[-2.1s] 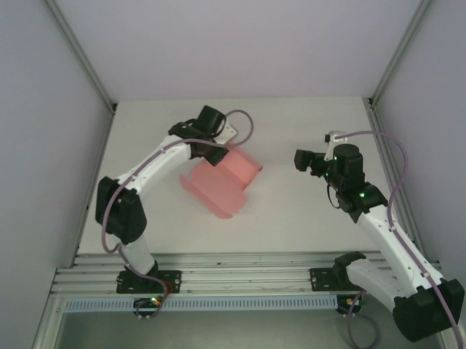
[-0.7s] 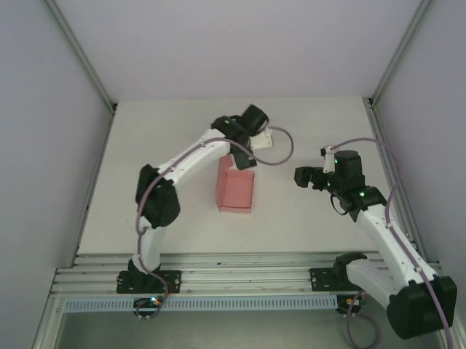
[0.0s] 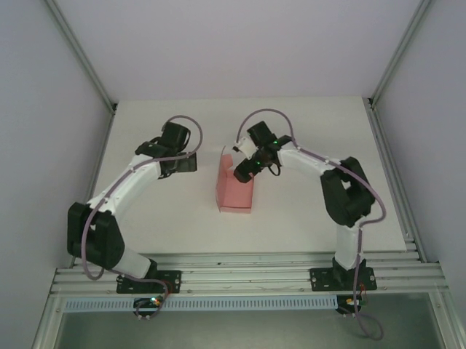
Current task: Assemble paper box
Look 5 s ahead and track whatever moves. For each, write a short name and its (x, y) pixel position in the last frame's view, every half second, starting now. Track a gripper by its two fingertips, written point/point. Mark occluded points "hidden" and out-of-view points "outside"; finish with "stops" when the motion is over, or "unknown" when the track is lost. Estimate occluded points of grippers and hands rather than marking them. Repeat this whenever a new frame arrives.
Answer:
pink paper box: (235, 186) (237, 186) (240, 185) (240, 194) (237, 191) (239, 190) (244, 191) (245, 187) (247, 178) (247, 171) (245, 171)
robot's left gripper: (161, 161)/(188, 159) (160, 165)/(187, 162) (160, 162)/(187, 157) (162, 160)/(189, 155) (164, 162)/(191, 158) (163, 163)/(190, 159) (167, 163)/(194, 160) (168, 163)/(195, 161) (166, 155)/(194, 154) (202, 152)/(223, 163) (218, 140)/(228, 149)
robot's right gripper: (238, 174)/(252, 159) (242, 174)/(245, 169) (264, 176)/(268, 174) (257, 197)/(273, 196) (254, 174)/(269, 160) (250, 173)/(256, 161) (245, 173)/(248, 161) (241, 166)/(241, 166) (260, 153)/(260, 153) (271, 160)/(271, 160) (269, 161)/(269, 161)

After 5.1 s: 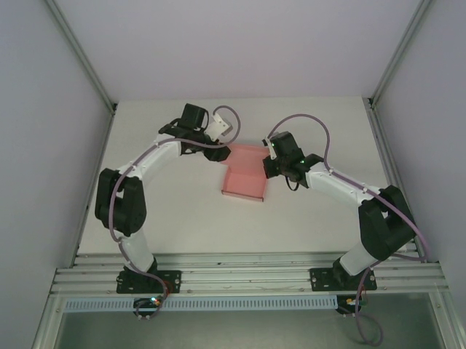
pink paper box: (245, 171) (244, 169) (250, 165) (249, 164) (250, 170) (251, 177) (250, 184) (247, 190) (247, 194) (252, 190) (254, 190)
robot's left gripper: (220, 142)/(229, 150) (227, 147)/(227, 147) (231, 144)/(231, 144) (230, 146)/(230, 146) (232, 157)/(233, 157) (233, 171)/(241, 173) (215, 171)/(241, 175) (193, 179)/(214, 168) (215, 188)/(231, 175) (222, 196)/(233, 187) (229, 189)/(237, 185)
robot's right gripper: (269, 160)/(269, 160) (268, 161)/(268, 161) (272, 152)/(272, 152) (270, 149)/(270, 149) (271, 158)/(271, 158) (272, 166)/(272, 166) (271, 171)/(271, 171) (267, 174)/(267, 174) (264, 181)/(270, 180) (272, 196)/(289, 194) (280, 194)/(306, 192)

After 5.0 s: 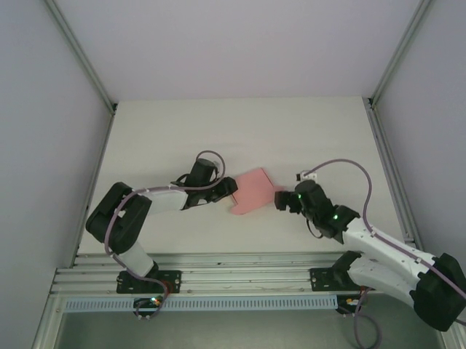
pink paper box: (254, 190) (250, 193) (250, 190) (250, 187) (258, 181) (264, 181) (265, 182) (254, 183) (250, 186) (246, 189) (246, 189)
robot's left gripper: (229, 189)/(237, 184) (229, 185)/(232, 183) (229, 183)/(232, 181) (228, 181)/(232, 178) (238, 157)/(259, 176) (239, 168)/(249, 192) (244, 175)/(248, 187) (237, 179)/(240, 189) (231, 182)/(234, 192) (231, 186)/(233, 196) (231, 186)/(233, 196)
robot's right gripper: (280, 193)/(306, 192) (270, 185)/(290, 189) (256, 182)/(269, 189) (258, 181)/(264, 185) (271, 173)/(276, 181) (272, 175)/(276, 185) (272, 175)/(276, 187) (292, 155)/(303, 175) (280, 169)/(297, 161) (270, 179)/(282, 165) (266, 175)/(269, 170)

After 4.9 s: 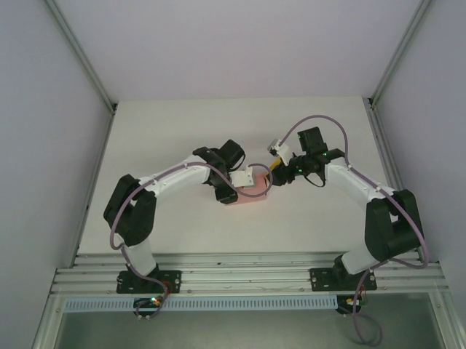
robot's left gripper: (231, 186)/(233, 196) (230, 187)/(233, 196) (231, 185)/(234, 195) (232, 183)/(235, 194) (234, 178)/(239, 192) (234, 163)/(245, 187) (211, 173)/(224, 183) (219, 178)/(220, 178) stops
robot's right gripper: (265, 176)/(271, 168) (266, 175)/(266, 175) (265, 174)/(265, 174) (266, 173)/(266, 173) (268, 174)/(268, 174) (267, 175)/(267, 175) stops

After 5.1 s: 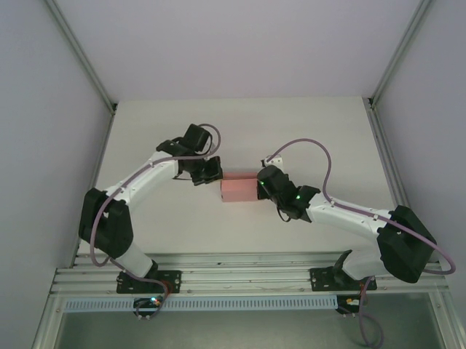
robot's left gripper: (221, 176)/(221, 176) (220, 177)/(220, 177) (224, 185)/(224, 185) (222, 187)/(228, 187) (220, 187)/(230, 189) (219, 185)/(235, 188) (210, 178)/(234, 176) (228, 178)/(234, 177) (232, 175)/(233, 175) (220, 175)/(241, 173) (183, 155)/(208, 150)
robot's right gripper: (266, 177)/(266, 177) (265, 178)/(265, 178) (267, 183)/(267, 183) (258, 190)/(274, 185) (255, 175)/(280, 171) (262, 181)/(283, 182) (260, 182)/(279, 182) (261, 181)/(276, 179) (262, 180)/(271, 178) (260, 178)/(277, 174) (246, 180)/(261, 161)

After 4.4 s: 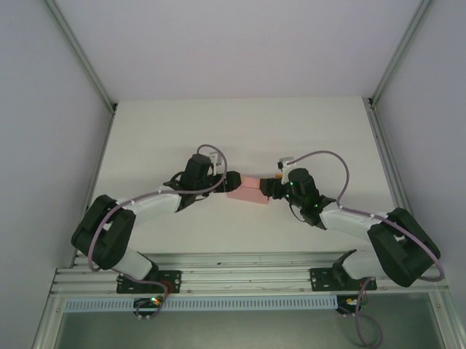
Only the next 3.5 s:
pink paper box: (248, 190) (248, 189) (248, 189) (252, 180) (256, 171) (254, 175) stops
robot's left gripper: (224, 177)/(240, 175) (198, 152)/(223, 149) (152, 181)/(178, 172) (150, 183)/(175, 174) (148, 184)/(173, 175) (148, 185)/(173, 175) (143, 169)/(170, 163) (137, 179)/(163, 177)
robot's right gripper: (262, 179)/(276, 176) (248, 175)/(267, 160) (247, 192)/(255, 169) (251, 189)/(253, 180) (255, 171)/(256, 161) (256, 187)/(256, 161) (275, 165)/(295, 144) (306, 170)/(330, 165)

